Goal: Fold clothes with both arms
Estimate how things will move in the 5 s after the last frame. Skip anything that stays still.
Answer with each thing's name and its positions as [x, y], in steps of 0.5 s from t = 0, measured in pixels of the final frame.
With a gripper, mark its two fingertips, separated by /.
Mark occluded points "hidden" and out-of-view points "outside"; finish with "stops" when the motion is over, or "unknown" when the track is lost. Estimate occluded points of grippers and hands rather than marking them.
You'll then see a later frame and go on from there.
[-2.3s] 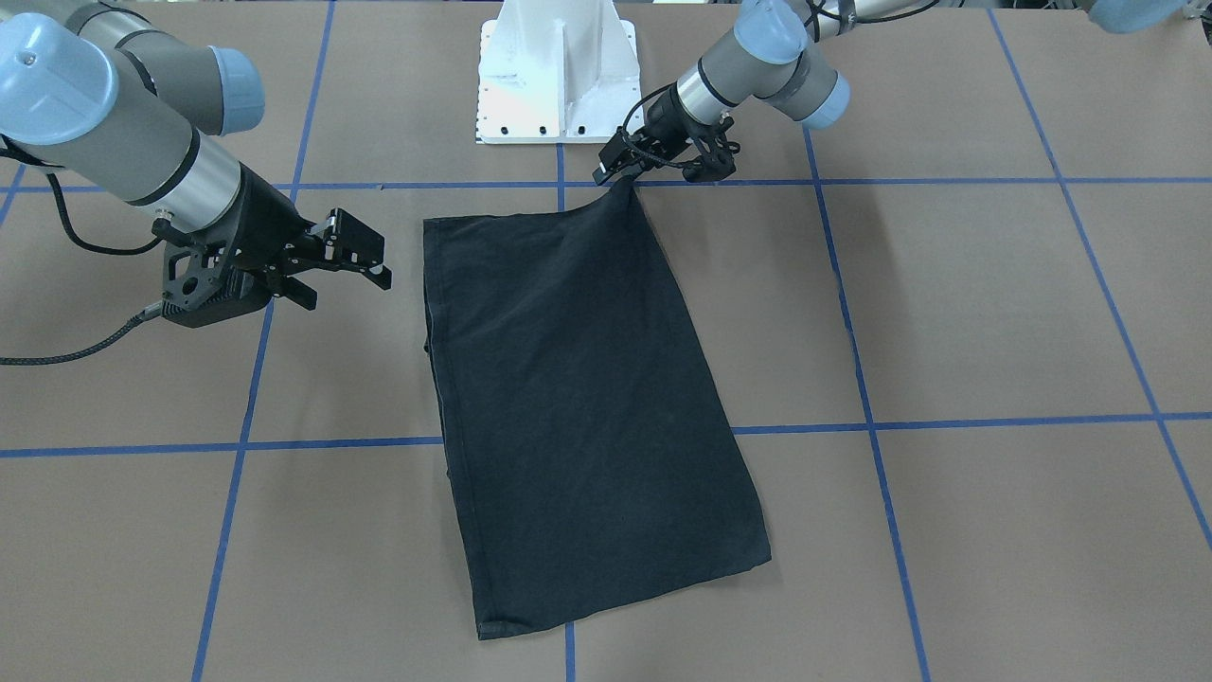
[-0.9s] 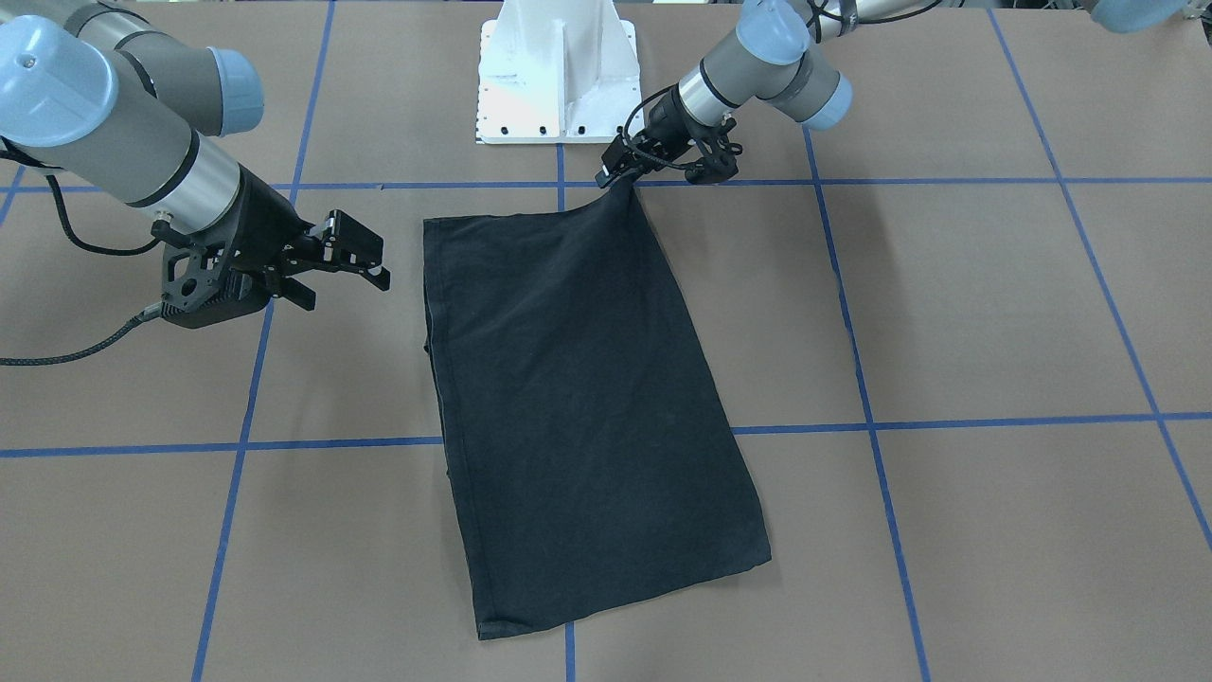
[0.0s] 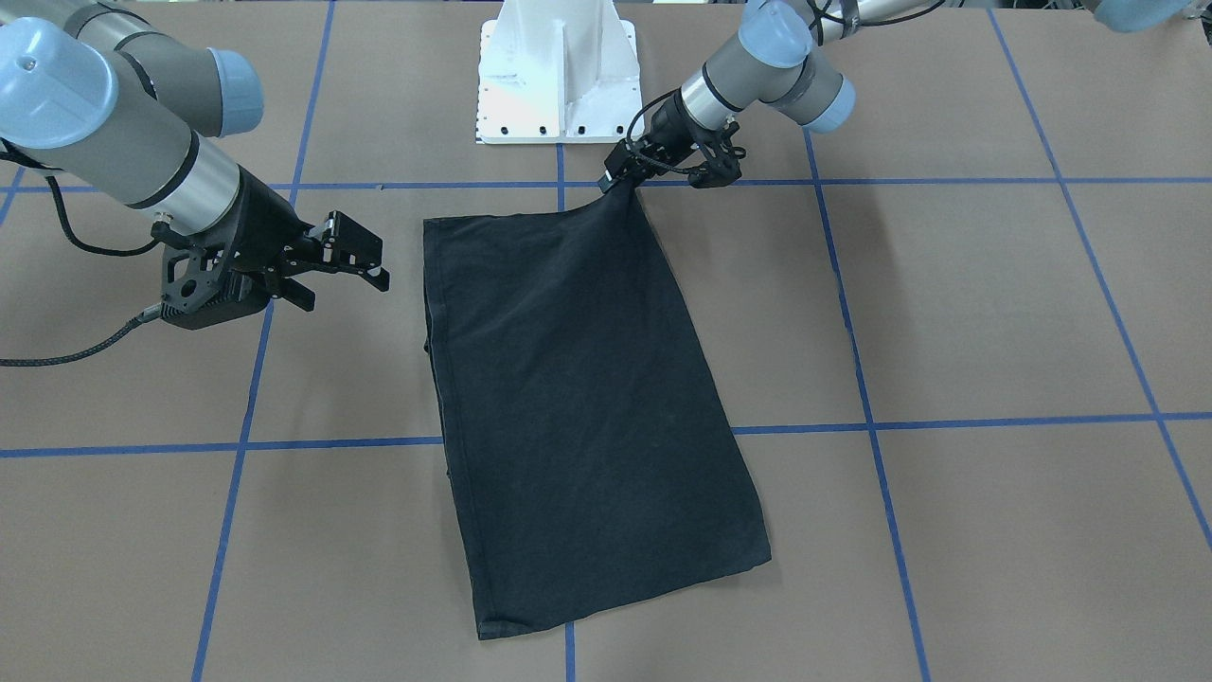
robot's left gripper: [622, 189]/[599, 190] [615, 192]/[606, 193] [618, 195]/[617, 195] [643, 208]/[642, 208] [652, 207]/[650, 207] stops
robot's right gripper: [385, 285]/[317, 304] [386, 284]/[318, 303] [383, 285]/[315, 303] [409, 276]/[344, 285] [500, 249]/[442, 246] [516, 237]/[460, 227] [514, 233]/[458, 221] [516, 235]/[461, 223] [516, 237]/[461, 224] stops

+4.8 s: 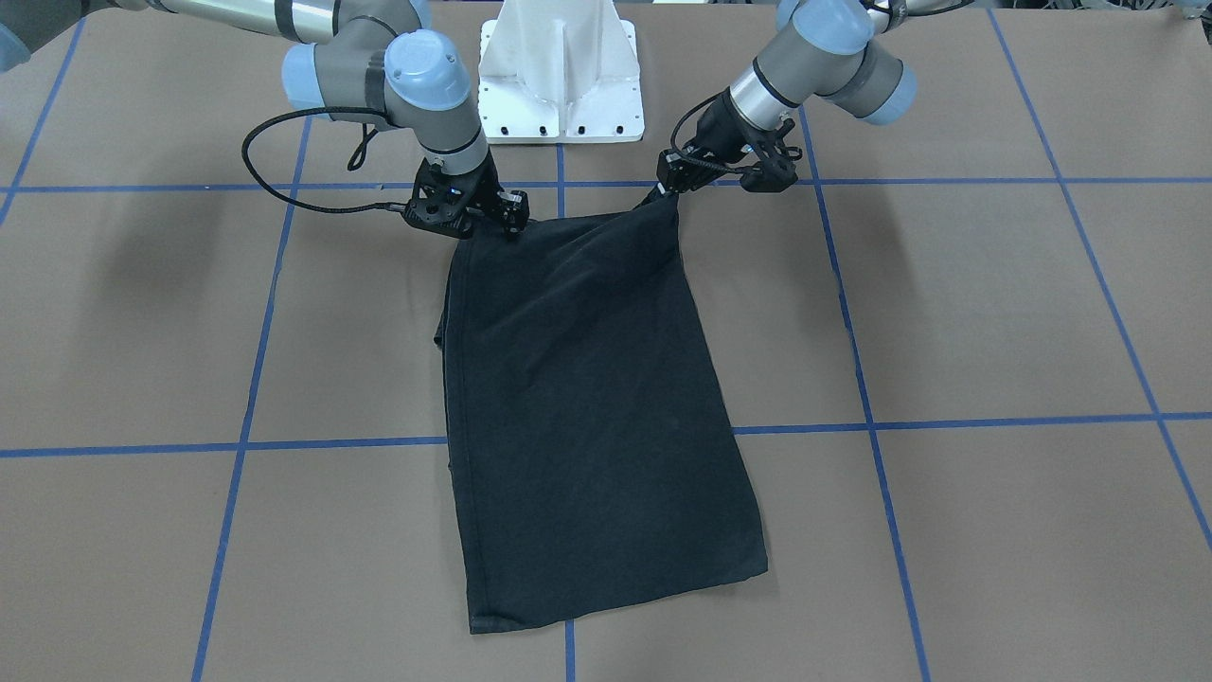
black folded garment: [593, 419] [593, 417] [593, 416] [592, 411] [589, 362] [587, 337] [587, 329] [587, 330] [587, 359] [587, 380] [588, 392]
robot's left gripper: [653, 206]/[651, 206] [652, 206]/[651, 206] [651, 205]/[650, 205] [655, 197]/[654, 197] [651, 156]/[650, 156] [641, 114]/[640, 114] [640, 105]/[639, 105] [659, 150]/[658, 150] [667, 268]/[665, 267] [693, 355]/[692, 355] [696, 394]/[695, 394]
robot's right gripper: [512, 236]/[468, 225] [502, 235]/[482, 231] [495, 233]/[494, 233] [498, 217]/[496, 216] [502, 159]/[500, 159] [496, 115]/[494, 115] [487, 128]/[485, 128] [467, 180]/[465, 180] [452, 263]/[450, 262] [462, 358]/[459, 357] [471, 403]/[469, 403]

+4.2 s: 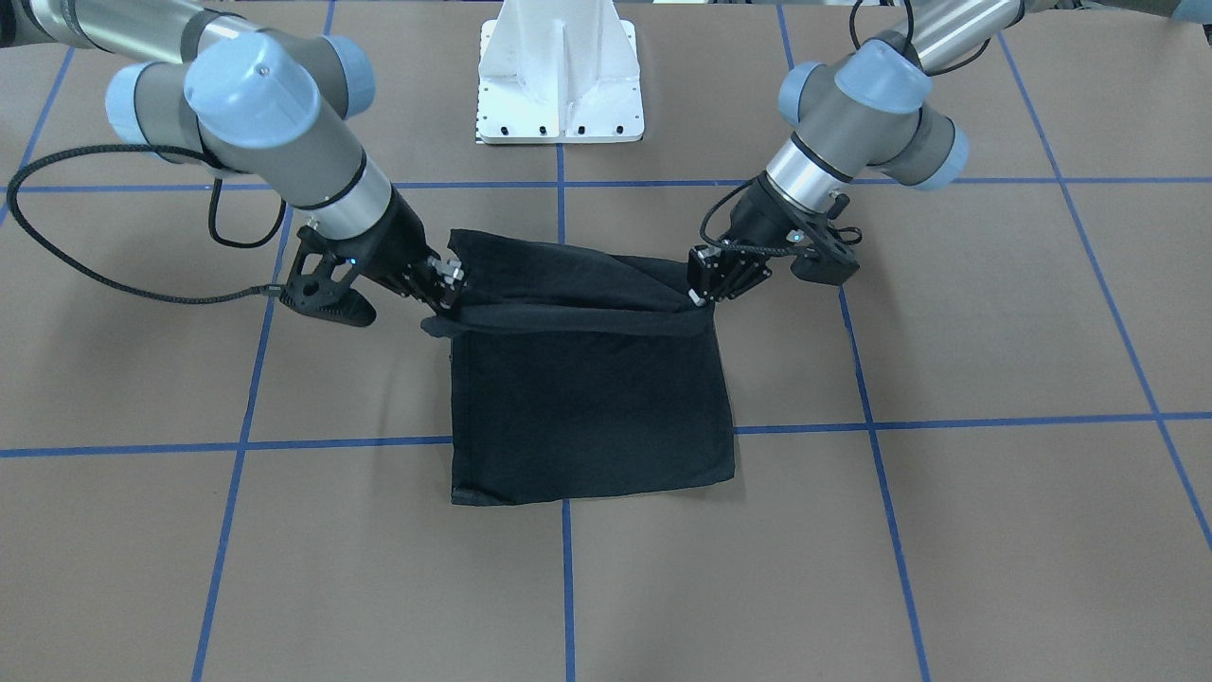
black folded garment: [587, 373] [588, 386] [588, 398] [589, 409] [588, 413] [587, 416] stops
robot's left gripper: [685, 318]/[684, 318] [690, 375]/[688, 375] [707, 409]/[705, 409] [712, 436]/[711, 436] [704, 454]/[703, 454] [707, 470]/[706, 470] [707, 476]/[691, 483] [733, 472]/[685, 492] [732, 468]/[683, 486] stops
robot's right gripper: [453, 311]/[451, 310] [465, 389]/[463, 389] [473, 411]/[471, 410] [470, 419]/[468, 419] [467, 429]/[465, 428] [460, 438]/[458, 438] [467, 448]/[442, 440] [478, 447]/[412, 428] [527, 400]/[457, 408] [528, 393]/[470, 407] [513, 395]/[464, 407]

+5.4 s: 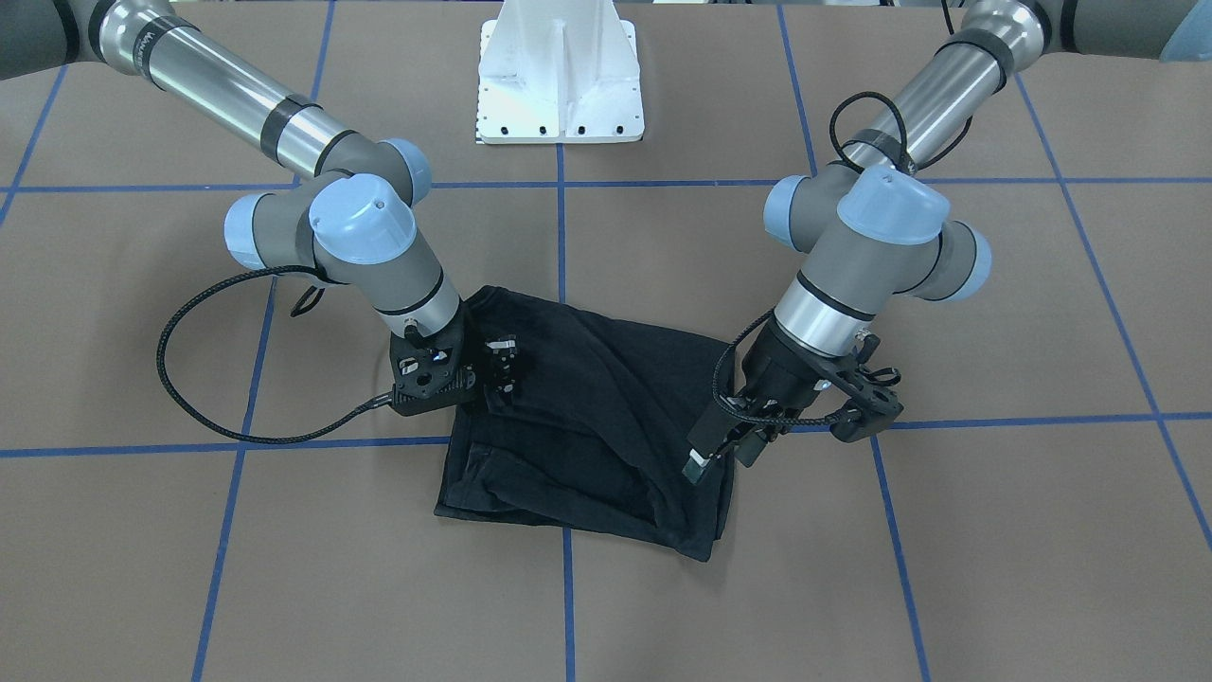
robot's left gripper: [741, 465]/[692, 480] [745, 464]/[697, 480] [748, 464]/[699, 480] [749, 465]/[701, 480] [748, 465]/[700, 480] [745, 463]/[697, 477] [745, 462]/[696, 477] [745, 463]/[697, 478] [754, 468]/[704, 481] [836, 463]/[781, 467] [1018, 444]/[954, 432]
robot's right gripper: [510, 400]/[471, 409] [511, 410]/[478, 418] [511, 411]/[482, 418] [498, 413]/[498, 413] [505, 410]/[505, 410] [482, 430]/[482, 430] [445, 451]/[445, 451] [432, 453]/[431, 453] [469, 446]/[433, 453] [437, 424]/[358, 433] [267, 383]/[172, 392]

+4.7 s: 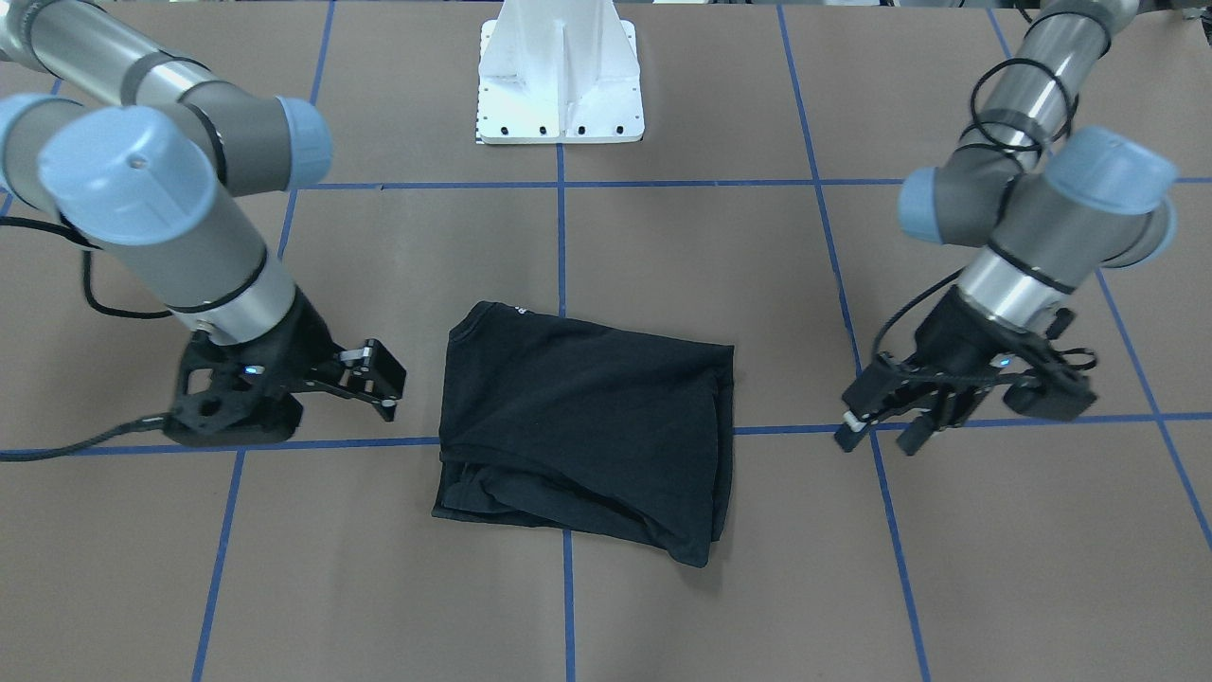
robot's left gripper: [897, 452]/[840, 448] [1100, 447]/[1028, 432] outside/[1188, 414] outside/[1210, 400] outside outside outside outside outside outside outside
robot's right gripper: [391, 414]/[306, 420] [187, 359]/[89, 370] outside outside outside outside outside outside outside outside outside

